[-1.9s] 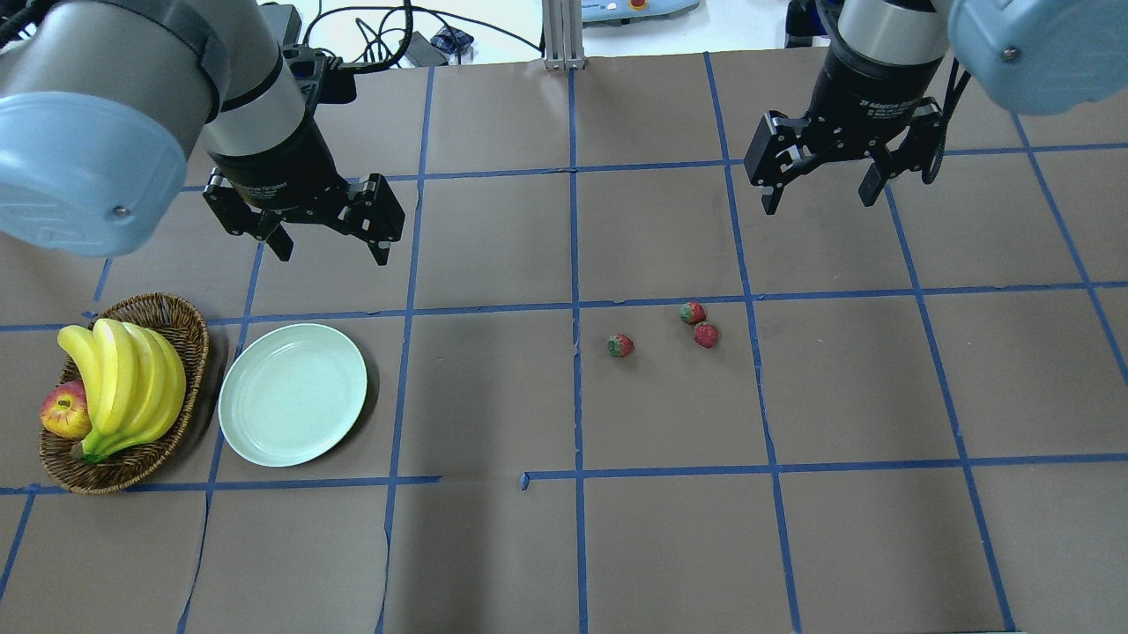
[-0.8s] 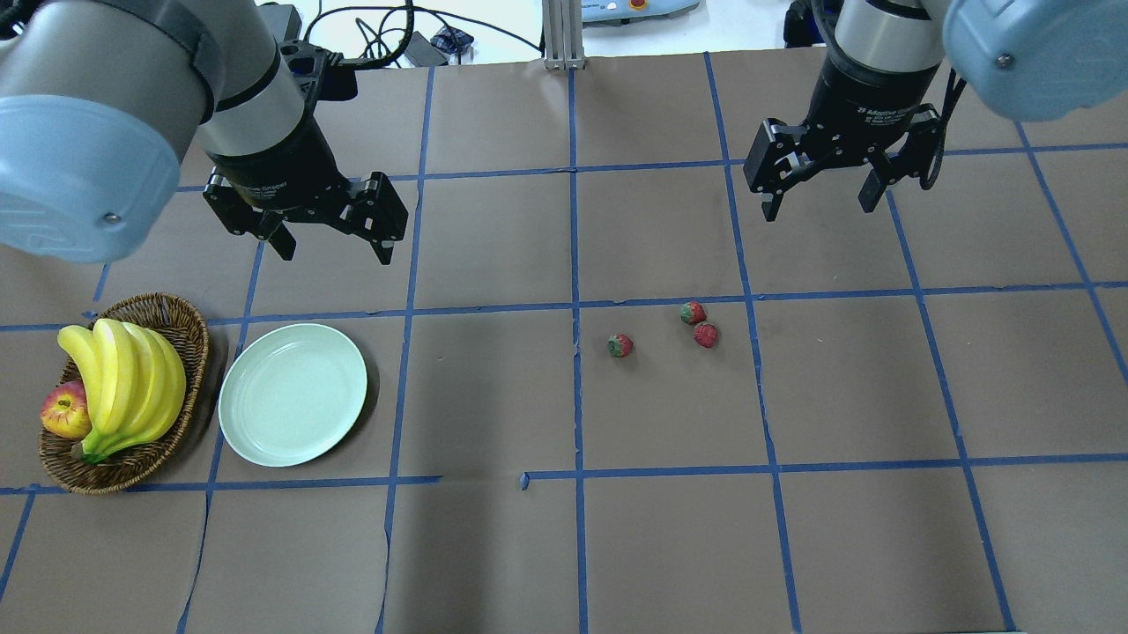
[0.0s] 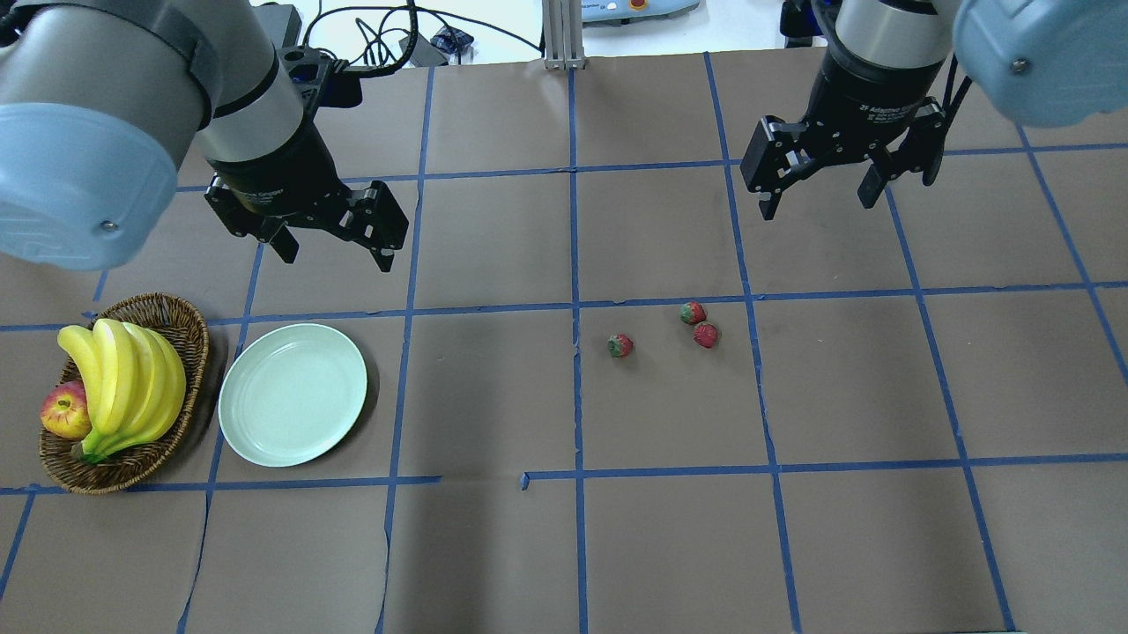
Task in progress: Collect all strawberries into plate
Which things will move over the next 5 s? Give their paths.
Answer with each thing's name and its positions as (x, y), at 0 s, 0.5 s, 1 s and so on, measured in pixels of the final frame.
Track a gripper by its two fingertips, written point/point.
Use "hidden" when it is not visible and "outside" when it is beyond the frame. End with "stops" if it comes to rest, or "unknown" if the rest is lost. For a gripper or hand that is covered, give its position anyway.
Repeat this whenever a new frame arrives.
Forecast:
robot's left gripper: (298, 257)/(385, 263) (297, 258)/(384, 264) (298, 259)/(385, 266) (298, 260)/(385, 267) (300, 268)/(386, 275) (301, 269)/(387, 276) (306, 272)/(391, 278) (306, 273)/(392, 278) (307, 273)/(392, 279) (311, 287)/(395, 293) (312, 291)/(396, 297)
robot's right gripper: (768, 212)/(859, 201) (765, 213)/(854, 202) (760, 209)/(848, 198) (754, 214)/(839, 205) (714, 243)/(791, 235) (682, 264)/(749, 256) (678, 293)/(740, 281) (675, 304)/(733, 291) (673, 309)/(727, 296) (672, 314)/(724, 302) (676, 317)/(715, 308)

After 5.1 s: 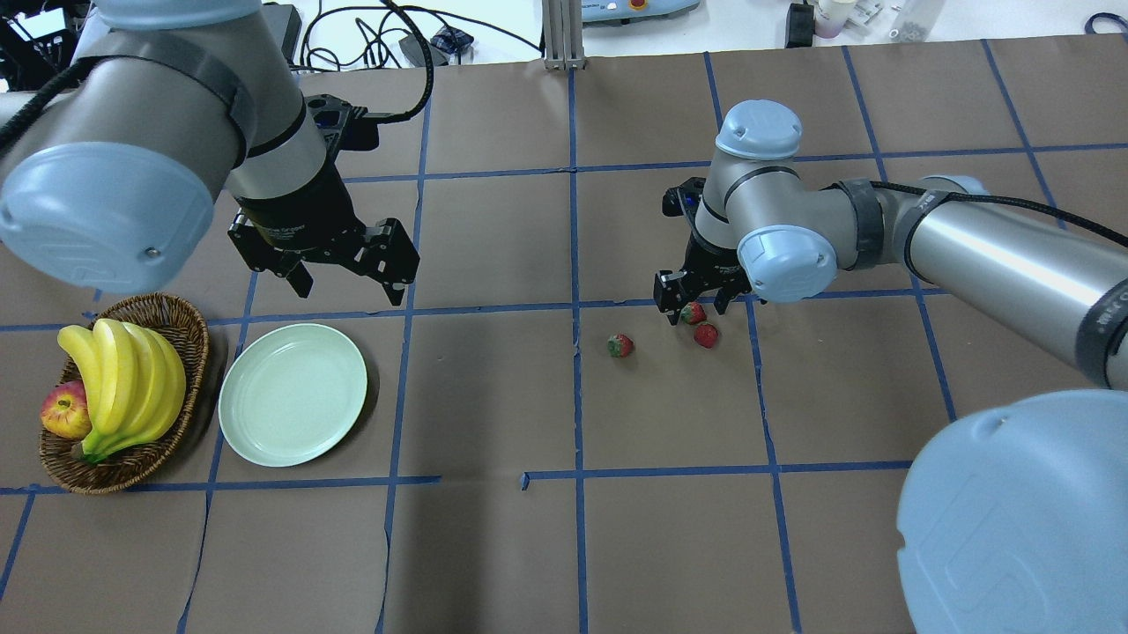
red strawberry: (693, 313) (697, 293) (680, 260) (631, 252) (571, 284) (531, 319) (528, 330) (529, 336) stops
robot's left gripper: (312, 290)/(395, 297) (310, 288)/(394, 294) (298, 275)/(384, 281) (270, 254)/(358, 258) (258, 248)/(347, 250) (257, 250)/(346, 251) (260, 256)/(348, 258) (258, 258)/(346, 259) (256, 257)/(344, 259) (263, 259)/(351, 261) (271, 266)/(358, 268)
robot's right gripper: (680, 317)/(710, 310) (683, 307)/(706, 302) (672, 264)/(697, 258) (606, 259)/(632, 252) (547, 305)/(571, 296) (516, 333)/(539, 322) (516, 345)/(540, 334) (503, 340)/(554, 316) (548, 311)/(605, 281) (610, 328)/(667, 300) (601, 334)/(665, 330)

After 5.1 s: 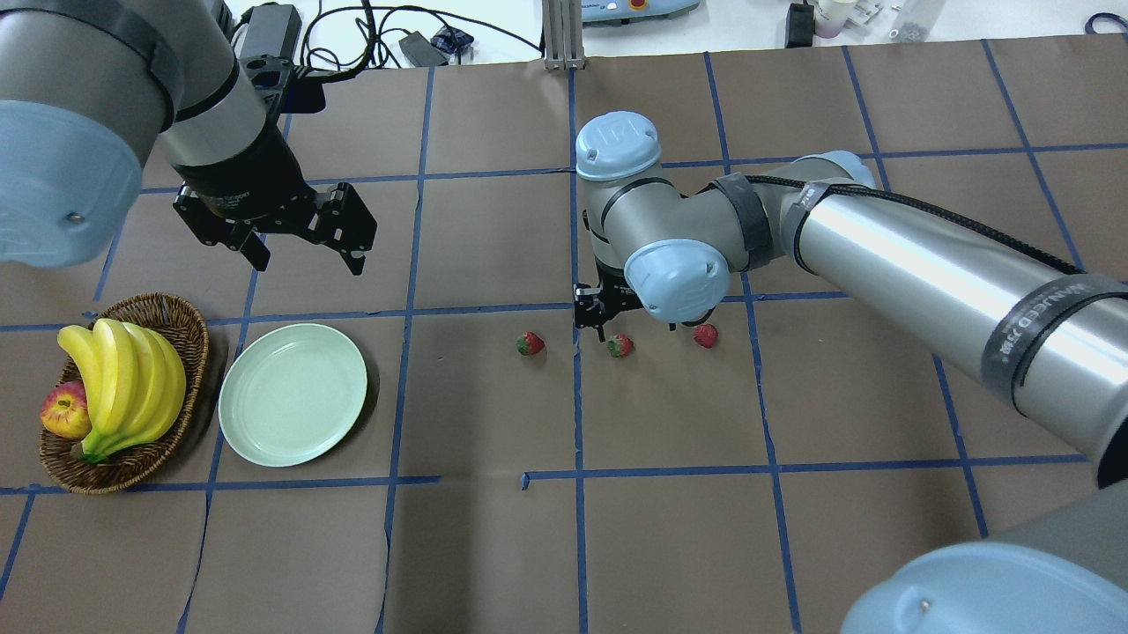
red strawberry: (620, 345) (620, 345) (620, 345) (622, 346) (626, 342) (615, 302) (603, 269) (540, 299) (490, 336) (486, 352) (493, 349)
robot's left gripper: (272, 267)/(359, 269) (274, 268)/(361, 271) (286, 274)/(372, 278) (288, 279)/(374, 283) (288, 279)/(373, 284) (287, 276)/(373, 281) (272, 266)/(359, 269) (214, 245)/(303, 246) (196, 245)/(286, 245) stops
robot's right gripper: (595, 333)/(659, 336) (590, 339)/(653, 350) (595, 355)/(655, 365) (602, 348)/(650, 357) (616, 349)/(640, 354) (614, 318)/(636, 323) (586, 274)/(610, 278) (522, 308)/(547, 308) (476, 348)/(500, 347) (468, 362)/(501, 360) (465, 364)/(509, 360)

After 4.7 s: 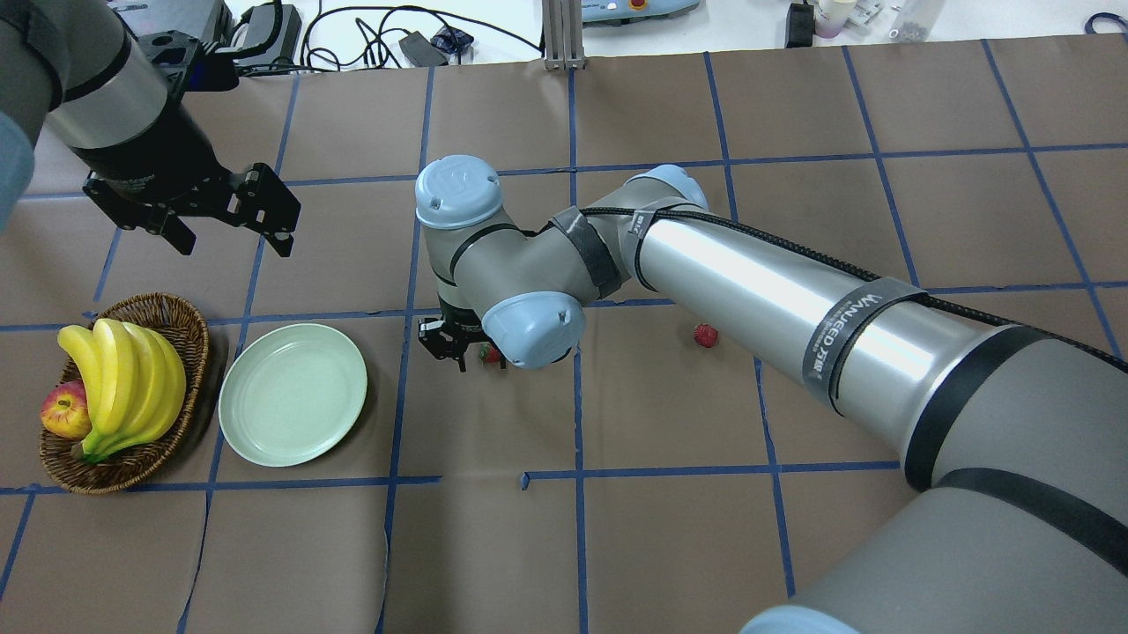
red strawberry: (705, 335) (705, 335) (705, 335) (705, 335) (705, 335) (705, 335) (706, 334) (708, 332) (713, 318) (713, 270) (634, 251)
robot's right gripper: (468, 365)/(504, 362) (464, 361)/(530, 354) (571, 297)/(642, 284) (672, 279)/(740, 264) (684, 307)/(749, 299) (679, 335)/(742, 329) (681, 344)/(742, 337) (688, 348)/(734, 342) (705, 338)/(721, 336) (712, 287)/(729, 284) (629, 269)/(647, 266)

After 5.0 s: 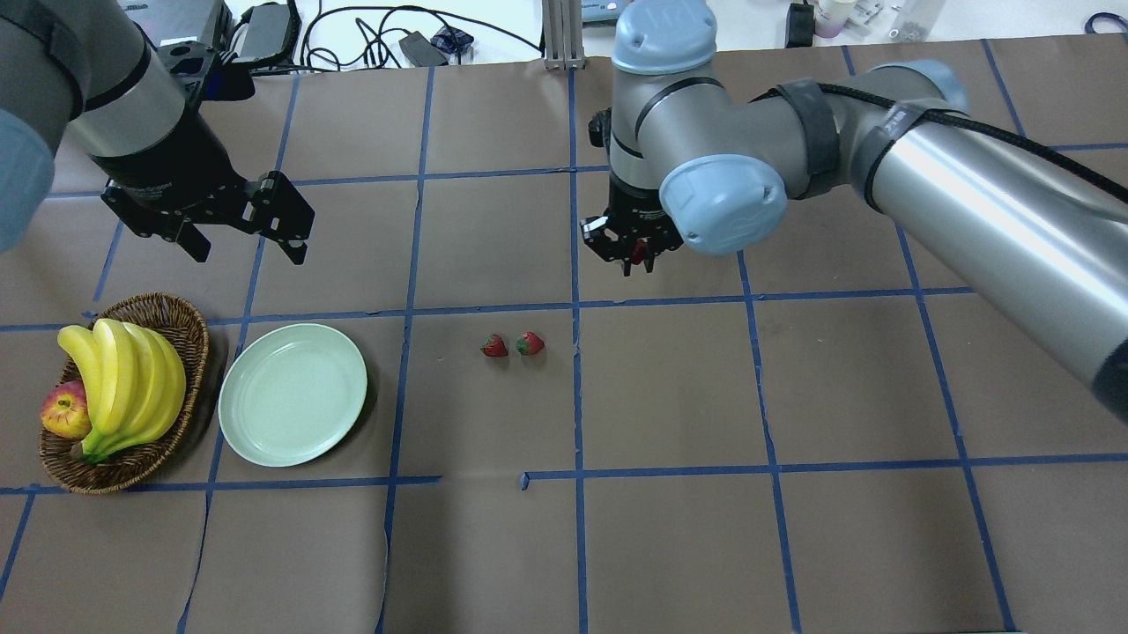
red strawberry: (638, 250) (529, 273) (462, 302) (460, 315) (459, 329) hidden (451, 321) stops
robot's left gripper: (211, 256)/(299, 256) (202, 252)/(292, 253) (201, 253)/(291, 254) (197, 252)/(287, 253) (198, 254)/(287, 254) (199, 255)/(288, 256) (201, 256)/(291, 256) (216, 267)/(303, 266) (233, 285)/(317, 283) (255, 274)/(336, 268) (298, 276)/(375, 266)
robot's right gripper: (633, 269)/(651, 265) (518, 290)/(536, 287) (456, 320)/(474, 317) (447, 342)/(464, 340) (448, 356)/(469, 353) (444, 361)/(474, 355) (449, 342)/(519, 328) (553, 268)/(627, 258) (659, 193)/(738, 189) (746, 183)/(832, 175) (753, 183)/(841, 178)

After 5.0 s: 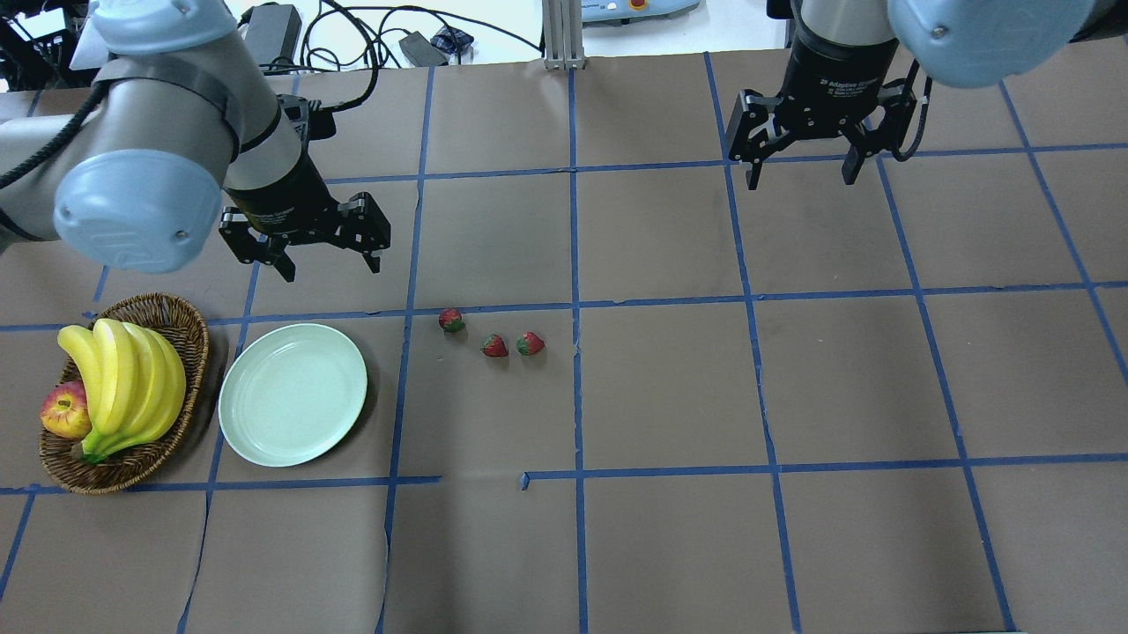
red strawberry: (451, 321) (451, 321) (451, 321) (451, 321) (451, 321) (451, 321) (451, 321) (451, 321) (448, 322) (440, 312) (402, 303)
robot's left gripper: (296, 276)/(373, 267) (335, 279)/(408, 269) (369, 274)/(435, 261) (396, 284)/(456, 269) (414, 298)/(472, 282) (421, 304)/(478, 288) (423, 312)/(480, 297) (427, 322)/(479, 310) (431, 326)/(466, 319) (433, 319)/(454, 315) (359, 309)/(382, 309)
robot's right gripper: (754, 183)/(842, 178) (721, 193)/(810, 189) (704, 205)/(792, 200) (700, 217)/(787, 211) (691, 231)/(777, 224) stops

